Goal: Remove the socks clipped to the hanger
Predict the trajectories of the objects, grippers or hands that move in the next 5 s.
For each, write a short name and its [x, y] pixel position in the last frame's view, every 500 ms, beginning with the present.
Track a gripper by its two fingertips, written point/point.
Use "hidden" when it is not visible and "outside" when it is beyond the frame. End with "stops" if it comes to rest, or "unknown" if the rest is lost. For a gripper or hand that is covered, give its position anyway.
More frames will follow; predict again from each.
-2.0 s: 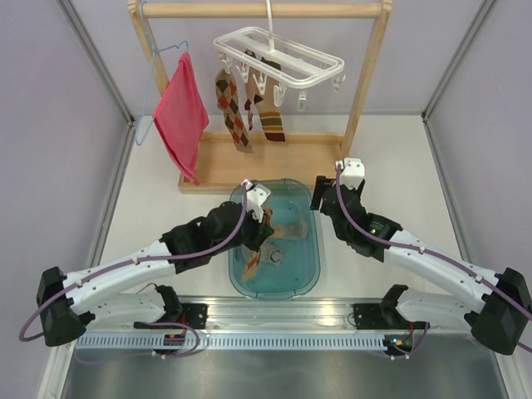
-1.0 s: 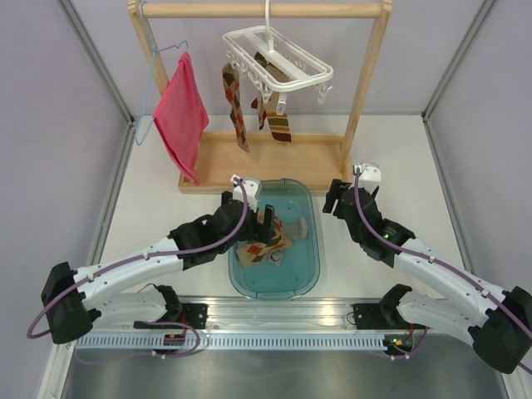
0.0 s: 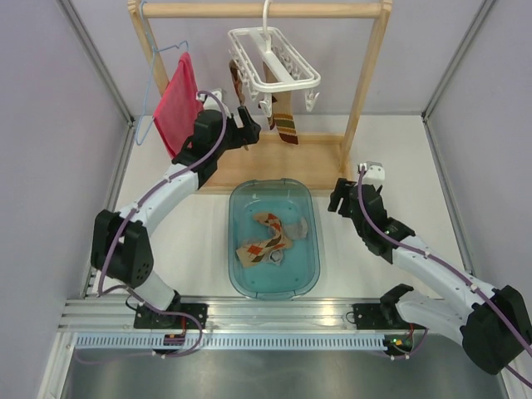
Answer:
argyle sock: [239, 100] [244, 103] [242, 108] [227, 111] [240, 128] [237, 140] [234, 149] [235, 154] stops
tan striped sock: [283, 108] [282, 108] [284, 110] [282, 107] [268, 101] [253, 107] [249, 109] [242, 110] [236, 110] [232, 111] [228, 111]
tan striped sock: [270, 92] [273, 91] [274, 93] [267, 92] [253, 92] [235, 105] [236, 108] [248, 114] [251, 115] [249, 115] [247, 113]
robot's left gripper: [233, 132]/[258, 127] [232, 118]/[256, 112] [245, 112]/[245, 112] [233, 122]/[233, 122] [252, 130]/[252, 130] [248, 150]/[248, 150] [245, 162]/[245, 162] [246, 166]/[246, 166] stops
robot's right gripper: [332, 194]/[354, 197] [332, 194]/[354, 197] [328, 195]/[349, 197] [328, 194]/[348, 196] [321, 195]/[339, 195] [286, 179]/[305, 173] [247, 116]/[270, 109] [221, 110]/[244, 102] [210, 97]/[232, 91] [223, 91]/[229, 90] [218, 86]/[241, 82]

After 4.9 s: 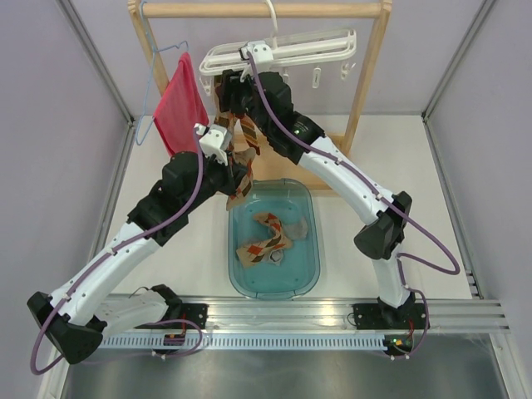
argyle sock: [235, 155] [235, 155] [238, 170] [240, 180] [241, 187] [252, 213] [261, 235] [257, 241] stops
tan striped sock: [247, 115] [247, 104] [250, 109] [248, 109] [242, 104] [246, 104] [249, 106] stops
robot's left gripper: [248, 168]/[248, 168] [248, 169]/[248, 169] [249, 170]/[249, 170] [249, 170]/[249, 170] [241, 167]/[241, 167] [272, 210]/[272, 210] [270, 227]/[270, 227] [245, 216]/[272, 225] [214, 185]/[244, 183] [210, 141]/[237, 136] [221, 110]/[245, 110]
robot's right gripper: [218, 88]/[238, 84] [220, 84]/[238, 81] [229, 80]/[234, 79] [225, 90]/[250, 86] [259, 139]/[283, 134] [298, 183]/[321, 181] [318, 198]/[340, 200] [318, 200]/[340, 202] [315, 200]/[337, 201] [313, 199]/[335, 200] [306, 202]/[327, 203]

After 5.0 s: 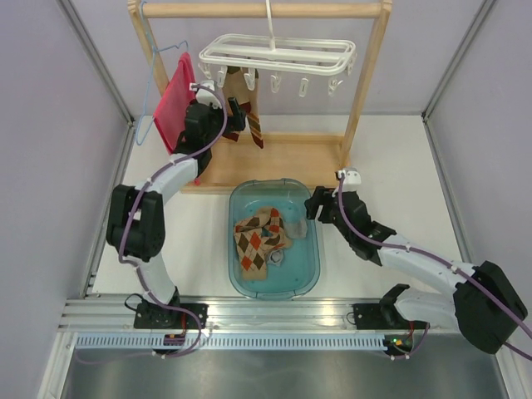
tan striped sock: [234, 103] [234, 103] [230, 108] [233, 109] [234, 124] [234, 148] [238, 165] [243, 176] [243, 181] [239, 183] [236, 182]
tan striped sock: [253, 106] [252, 105] [255, 107] [244, 100] [247, 110] [237, 121] [239, 135] [241, 143] [241, 144] hidden hidden
robot's left gripper: [220, 112]/[244, 112] [230, 98]/[238, 98] [231, 106]/[231, 106] [229, 104]/[229, 104] [234, 123]/[234, 123] [229, 144]/[229, 144] [236, 167]/[236, 167] [238, 174]/[238, 174] [240, 179]/[240, 179] [236, 178]/[236, 178] [234, 177]/[234, 177]
robot's right gripper: [306, 202]/[327, 202] [299, 201]/[319, 200] [298, 201]/[317, 200] [300, 194]/[319, 193] [303, 196]/[321, 195] [282, 205]/[300, 200] [250, 160]/[270, 151] [210, 136]/[233, 126] [211, 117]/[237, 110] [210, 120]/[237, 114] [208, 115]/[235, 112]

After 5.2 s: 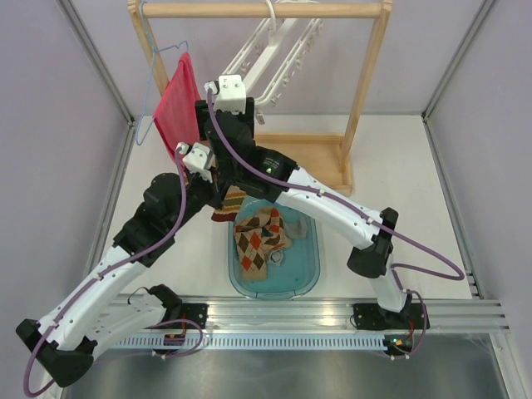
tan striped sock: [235, 181] [234, 180] [236, 184] [237, 194] [235, 191] [230, 187] [241, 196] [275, 237] [285, 259] [285, 266] [285, 266]
robot's left gripper: [234, 177]/[234, 177] [233, 177]/[233, 177] [234, 178]/[234, 178] [235, 178]/[235, 178] [235, 178]/[235, 178] [221, 171]/[221, 171] [243, 184]/[243, 184] [281, 236]/[281, 236] [275, 237]/[297, 246] [248, 220]/[277, 225] [217, 175]/[244, 171]
robot's right gripper: [210, 112]/[238, 110] [218, 110]/[236, 109] [221, 108]/[235, 108] [224, 109]/[229, 109] [212, 122]/[244, 120] [245, 152]/[278, 149] [291, 172]/[323, 173] [322, 179]/[351, 185] [323, 187]/[351, 193] [327, 191]/[355, 198] [328, 195]/[355, 202]

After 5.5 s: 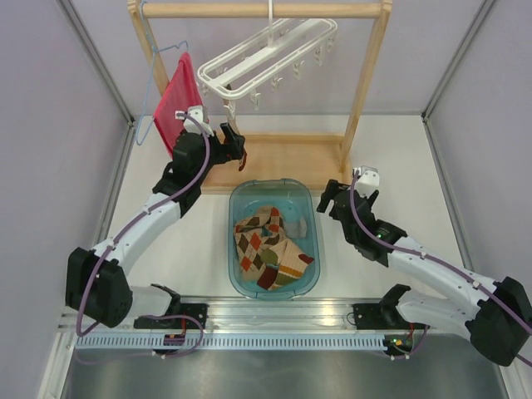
tan striped sock: [236, 133] [235, 131] [236, 136] [248, 152] [272, 178] [272, 175] [267, 176] [263, 177] stops
white clip hanger: [267, 59] [272, 59] [268, 59] [268, 59] [278, 61] [277, 61] stops
robot's left gripper: [217, 141]/[243, 137] [236, 133]/[236, 133] [232, 134]/[232, 134] [256, 151]/[256, 151] [275, 182]/[275, 182] [265, 185]/[265, 185] stops
robot's right gripper: [324, 194]/[350, 200] [316, 194]/[342, 199] [316, 195]/[340, 199] [315, 196]/[340, 200] [316, 196]/[339, 199] [298, 187]/[322, 185] [271, 148]/[295, 141] [234, 138]/[260, 129] [230, 121]/[261, 116] [238, 115]/[272, 112] [238, 110]/[272, 108]

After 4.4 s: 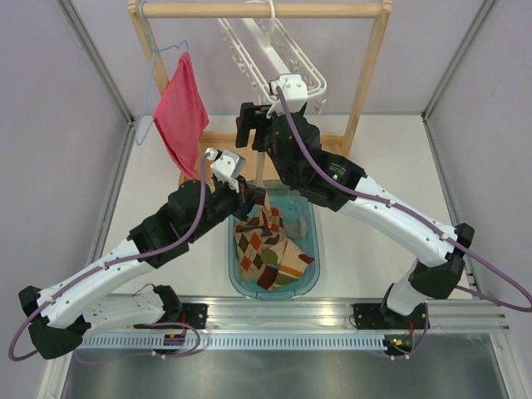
tan striped sock: [263, 178] [263, 177] [263, 178] [264, 187] [264, 198] [264, 207] [261, 217] [272, 227] [279, 234] stops
robot's left gripper: [264, 189]/[264, 189] [264, 189]/[264, 189] [265, 190]/[265, 190] [265, 191]/[265, 191] [265, 191]/[265, 191] [262, 191]/[262, 191] [262, 210]/[262, 210] [260, 219]/[283, 235] [253, 215]/[279, 230] [220, 197]/[251, 210] [194, 192]/[227, 200]
robot's right gripper: [239, 118]/[272, 115] [237, 110]/[271, 108] [243, 102]/[274, 102] [264, 96]/[267, 96] [245, 103]/[277, 103] [264, 137]/[296, 135] [307, 183]/[336, 184] [325, 196]/[352, 201] [327, 197]/[354, 202] [332, 198]/[359, 204] [333, 198]/[360, 204]

